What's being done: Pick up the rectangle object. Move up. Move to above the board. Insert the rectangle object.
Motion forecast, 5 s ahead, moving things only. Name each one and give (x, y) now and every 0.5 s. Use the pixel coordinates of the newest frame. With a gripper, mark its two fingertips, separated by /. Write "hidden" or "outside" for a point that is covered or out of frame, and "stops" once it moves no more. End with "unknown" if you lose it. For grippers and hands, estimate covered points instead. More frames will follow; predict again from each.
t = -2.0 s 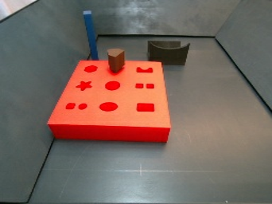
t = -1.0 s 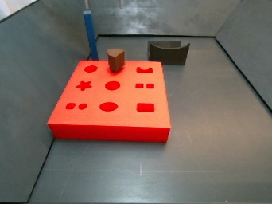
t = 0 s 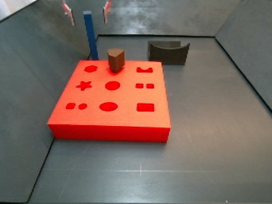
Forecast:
blue rectangular peg: (91, 39) (91, 39) (91, 39) (91, 35) (90, 25) (88, 12) (85, 0) (87, 0) (106, 0) (119, 0) (129, 0)
gripper: (105, 23)/(77, 25) (100, 28)/(83, 29) (98, 28)/(86, 29) (98, 26)/(85, 27) (96, 14)/(83, 15) outside outside outside outside outside outside

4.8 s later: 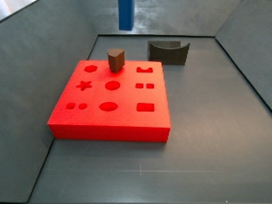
blue rectangular peg: (126, 0) (132, 0) (152, 6) (151, 15) (150, 28) (150, 42) (150, 56) (149, 69) (150, 76) (150, 80) (148, 89)
gripper: outside outside outside outside outside (160, 26)/(156, 18) (154, 49)/(152, 38) (150, 63)/(149, 52) (151, 67)/(150, 56) (156, 74)/(155, 62) (154, 85)/(154, 73)

